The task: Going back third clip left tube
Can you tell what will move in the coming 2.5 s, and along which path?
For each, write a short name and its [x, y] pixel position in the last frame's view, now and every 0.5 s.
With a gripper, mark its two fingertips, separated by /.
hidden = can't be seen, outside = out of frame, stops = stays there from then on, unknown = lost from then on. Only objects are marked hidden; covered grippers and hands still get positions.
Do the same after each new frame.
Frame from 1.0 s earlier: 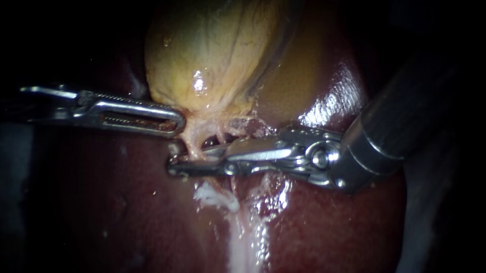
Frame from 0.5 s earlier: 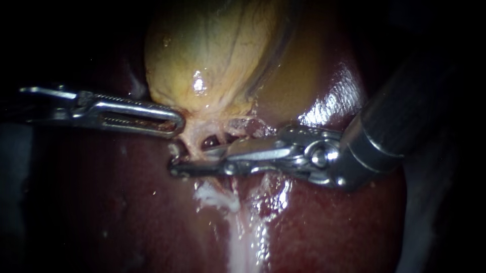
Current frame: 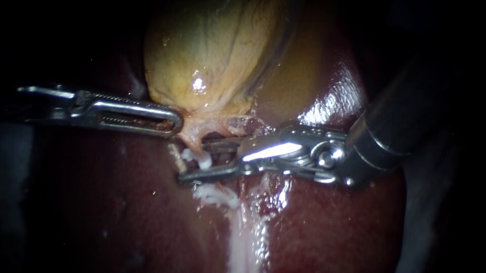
right gripper: [200, 145]/[179, 180] [212, 155]/[196, 187] [235, 151]/[228, 187] [266, 141]/[267, 186] [283, 136]/[287, 183] [291, 133]/[297, 181]

